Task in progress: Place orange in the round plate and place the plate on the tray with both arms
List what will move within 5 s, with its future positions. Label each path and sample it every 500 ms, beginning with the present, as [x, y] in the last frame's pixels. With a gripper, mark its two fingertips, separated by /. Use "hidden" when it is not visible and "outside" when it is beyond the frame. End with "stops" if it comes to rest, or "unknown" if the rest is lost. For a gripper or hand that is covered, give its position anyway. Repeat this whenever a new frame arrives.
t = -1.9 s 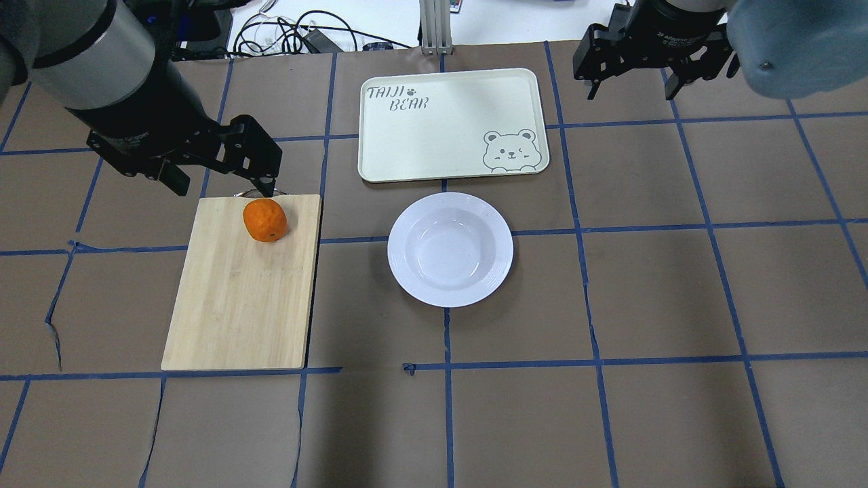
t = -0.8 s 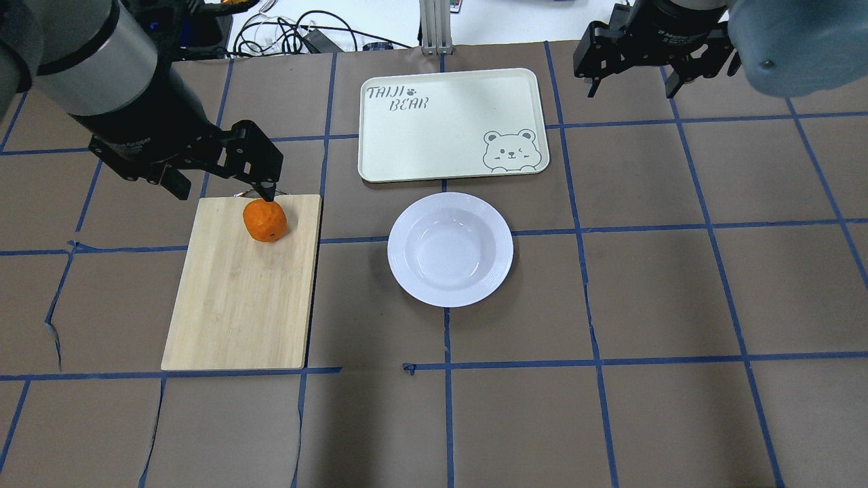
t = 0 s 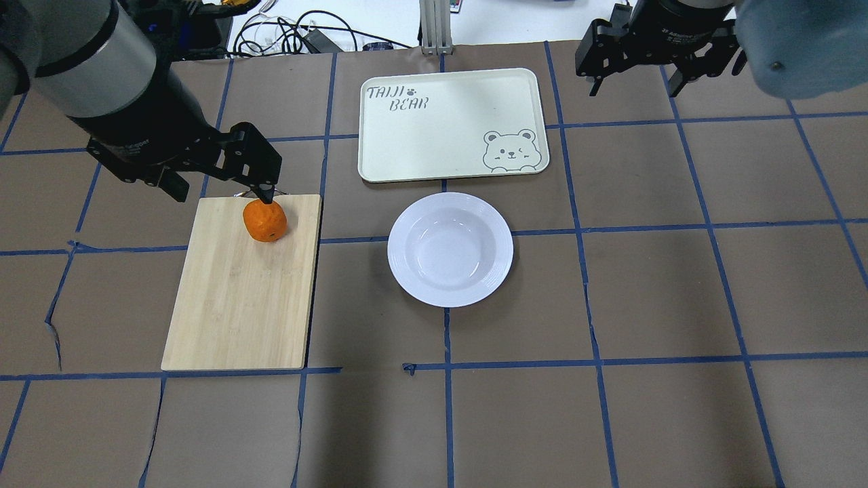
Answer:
orange: [266, 220] [266, 220] [266, 220] [266, 220] [266, 220] [266, 220] [266, 220] [266, 220] [266, 218] [286, 210] [354, 211]
robot's left gripper: [189, 195]/[267, 195] [188, 195]/[267, 196] [188, 195]/[267, 196] [195, 194]/[271, 194] [220, 167]/[284, 171] [242, 167]/[293, 176] [230, 201]/[279, 203] [236, 224]/[284, 216] [245, 225]/[284, 217] [261, 213]/[298, 204] [334, 220]/[369, 202]

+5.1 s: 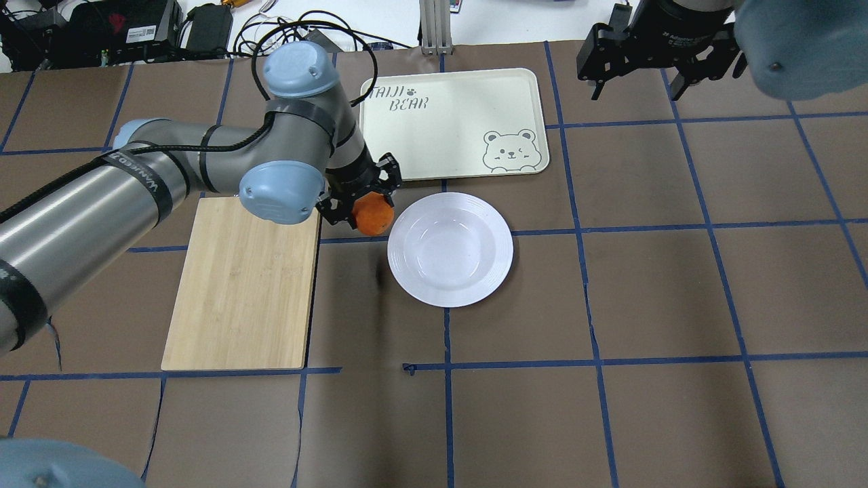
orange: [372, 213] [444, 237] [452, 251] [453, 249] [453, 249] [453, 249] [453, 249] [453, 249] [453, 249] [451, 249] [445, 247]
robot's left gripper: [355, 223]/[388, 203] [431, 251]/[461, 226] [431, 258]/[468, 235] [375, 207]/[427, 190] [294, 164]/[361, 155] [263, 167]/[337, 165] [252, 147]/[323, 147] [244, 166]/[313, 167] [236, 170]/[306, 171] stops
robot's right gripper: [596, 94]/[669, 95] [596, 94]/[669, 95] [596, 94]/[669, 95] [595, 94]/[668, 95] [594, 91]/[667, 93] [563, 136]/[627, 143] [523, 196]/[575, 209] [494, 229]/[538, 243] [483, 245]/[523, 260] [478, 245]/[513, 260] [486, 251]/[499, 256]

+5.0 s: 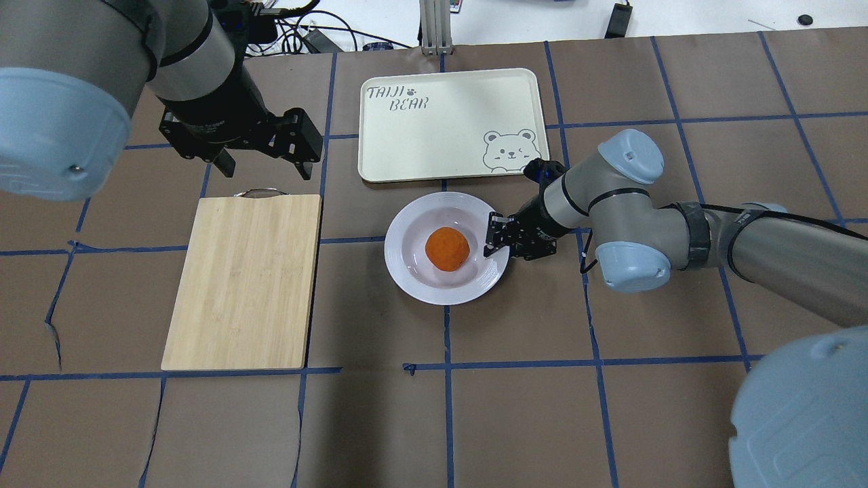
orange: [446, 248] [433, 237] [437, 196] [442, 124] [441, 118] stops
white round plate: [446, 248] [454, 231] [463, 188] [466, 120] [465, 115] stops
robot's right gripper: [486, 251]/[500, 257] [490, 233]/[493, 235] [498, 189]/[500, 191] [502, 126]/[504, 127] [501, 91]/[503, 93] [495, 110]/[497, 111] [492, 110]/[502, 119] [516, 83]/[552, 107] [547, 76]/[600, 92] [553, 112]/[622, 114] [572, 127]/[646, 122]

